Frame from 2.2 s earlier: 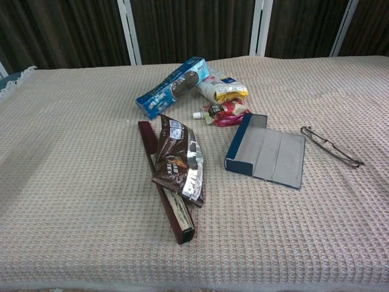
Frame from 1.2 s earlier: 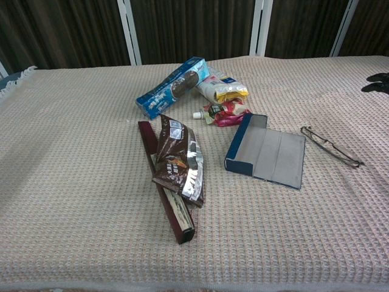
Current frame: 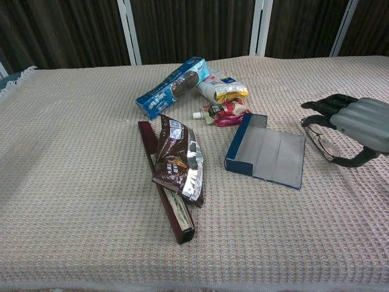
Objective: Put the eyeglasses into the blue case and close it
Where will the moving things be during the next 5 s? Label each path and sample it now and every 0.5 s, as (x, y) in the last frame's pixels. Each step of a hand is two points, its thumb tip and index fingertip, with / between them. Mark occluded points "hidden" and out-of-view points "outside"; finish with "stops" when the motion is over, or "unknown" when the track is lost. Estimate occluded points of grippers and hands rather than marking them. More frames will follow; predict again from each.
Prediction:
wire-frame eyeglasses: (321, 142) (314, 136) (317, 136) (316, 136) (315, 137) (313, 138) (310, 137) (287, 138) (260, 142) (249, 144) (250, 146)
five-fingered robot hand: (332, 160)/(302, 125) (301, 153)/(275, 119) (333, 142)/(303, 109) (332, 134)/(315, 120) (319, 137)/(307, 129) (314, 136)/(311, 133) (312, 134)/(309, 131) (288, 135)/(287, 132) (261, 140)/(260, 136) (249, 143)/(242, 135) (252, 144)/(229, 123)

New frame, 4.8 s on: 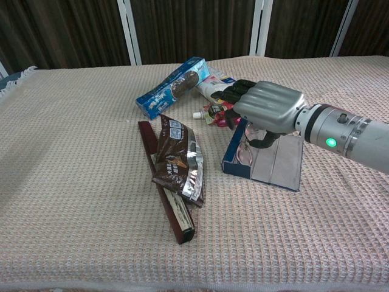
wire-frame eyeglasses: (249, 145) (250, 147) (250, 147) (249, 147) (243, 146) (232, 146) (224, 145) (225, 146) (236, 148) (268, 156) (271, 161)
blue glasses case: (263, 153) (263, 153) (263, 153) (261, 153) (255, 152) (246, 151) (236, 147) (236, 147) (248, 149) (282, 157) (282, 160)
five-fingered robot hand: (250, 143)/(232, 128) (262, 145)/(233, 115) (296, 152)/(264, 122) (307, 165)/(290, 148) (296, 164)/(283, 153) (282, 156)/(273, 147) (268, 144)/(258, 135) (264, 146)/(253, 137) (281, 148)/(274, 142) (318, 156)/(311, 150) (314, 159)/(310, 153)

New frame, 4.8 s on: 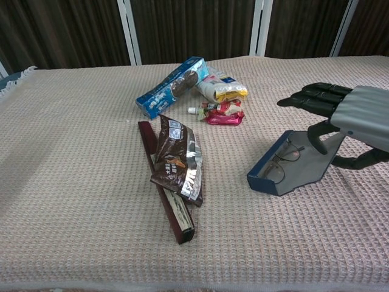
wire-frame eyeglasses: (281, 162) (257, 159) (250, 153) (247, 152) hidden hidden hidden hidden hidden hidden hidden
blue glasses case: (294, 162) (263, 158) (254, 153) (252, 150) (246, 147) stops
five-fingered robot hand: (331, 159)/(325, 153) (290, 158)/(288, 152) (278, 146)/(277, 141) (262, 139)/(259, 132) (248, 136)/(243, 126) (242, 128)/(227, 119) (265, 136)/(233, 106) (274, 150)/(242, 121) (271, 157)/(241, 132) (283, 145)/(249, 110) (292, 135)/(256, 92)

